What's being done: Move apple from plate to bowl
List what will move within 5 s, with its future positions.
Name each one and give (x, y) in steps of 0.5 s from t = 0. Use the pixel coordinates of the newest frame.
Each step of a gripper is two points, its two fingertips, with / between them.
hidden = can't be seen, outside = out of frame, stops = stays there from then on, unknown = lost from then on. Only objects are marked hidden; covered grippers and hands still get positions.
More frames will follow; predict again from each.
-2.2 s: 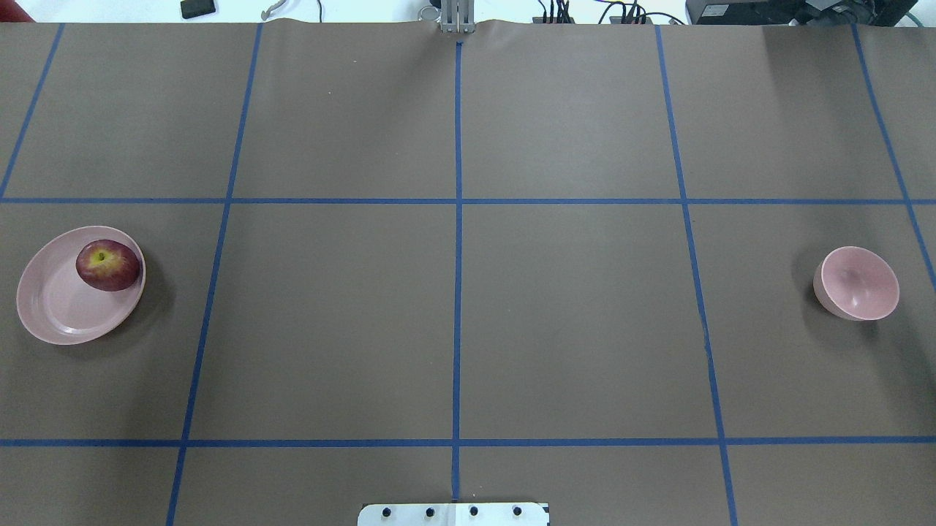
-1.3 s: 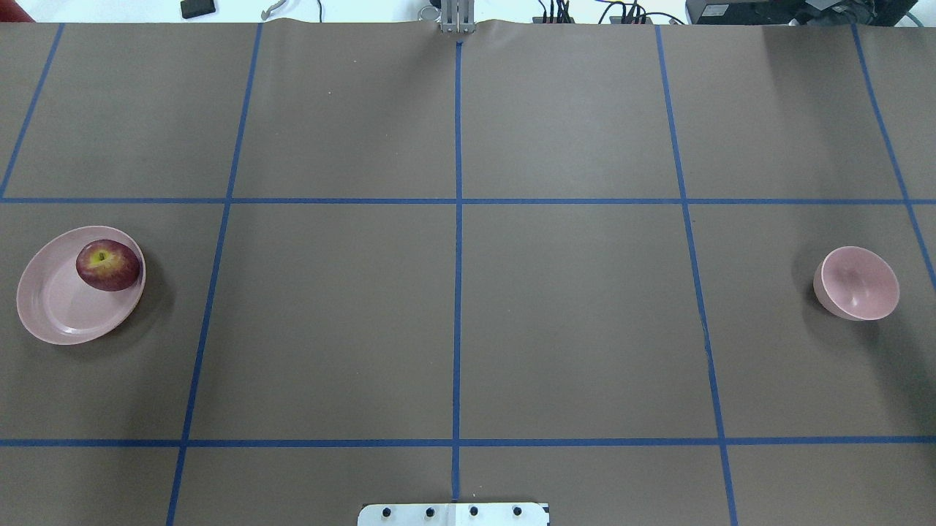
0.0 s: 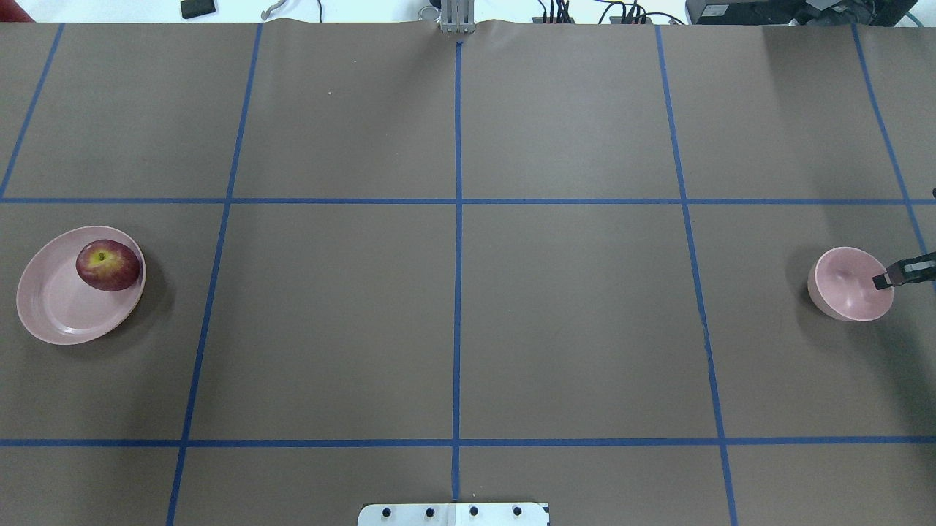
pink bowl: (850, 285) (779, 226) (638, 210) (487, 231) (442, 267) (446, 275) (454, 275) stops
robot's left gripper: outside outside outside outside outside outside outside outside outside outside outside/(10, 211)
robot's right gripper: (872, 283)/(880, 282) (827, 235)/(829, 236) (666, 202)/(668, 203) (510, 247)/(512, 248) (474, 284)/(476, 285) (483, 287)/(485, 287) (479, 280)/(496, 285) (495, 202)/(548, 221) (620, 133)/(676, 143) (780, 128)/(835, 125) outside

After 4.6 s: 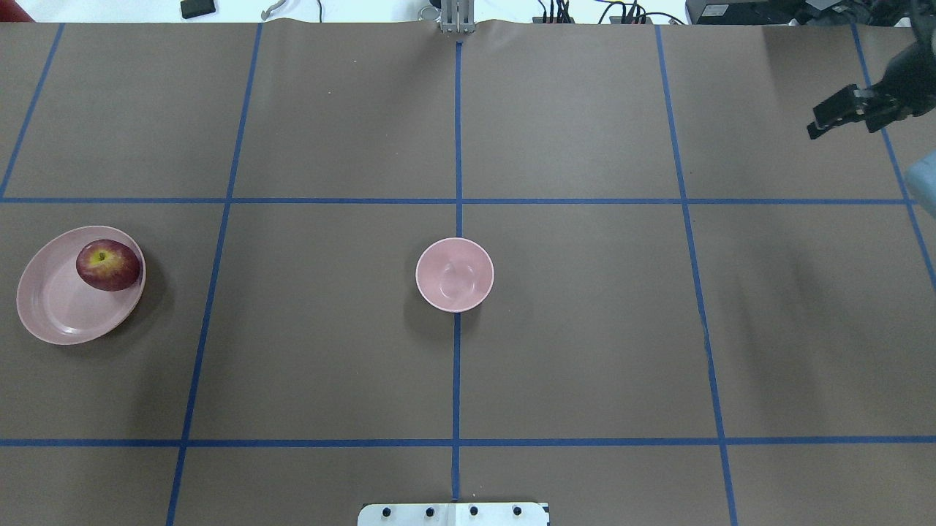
red apple: (108, 264) (108, 264) (108, 264) (108, 264) (109, 264) (114, 259) (134, 225) (267, 219) (402, 246) (448, 268) (455, 276)
robot's left gripper: outside outside/(30, 215) (67, 241)/(119, 251) (89, 262)/(141, 273) (96, 263)/(145, 274) (101, 259)/(144, 270) (118, 220)/(164, 229) (251, 218)/(301, 219) (397, 248)/(447, 242) (428, 273)/(476, 268) (437, 280)/(483, 276)
robot's right gripper: (810, 134)/(864, 128) outside outside outside stops

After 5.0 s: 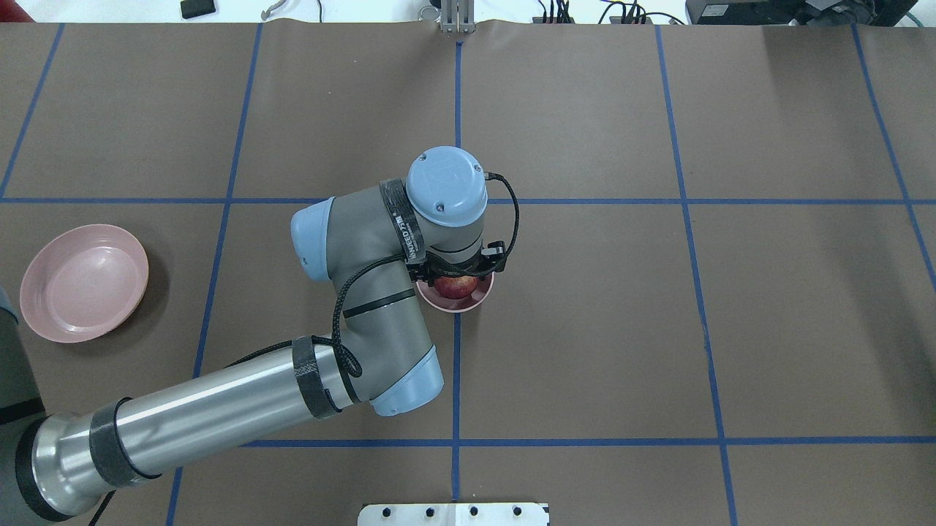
robot's left gripper: (437, 280)/(483, 276) (432, 280)/(486, 274) (414, 264)/(471, 258) (274, 216)/(334, 224) (57, 147)/(118, 163) outside outside outside outside outside outside

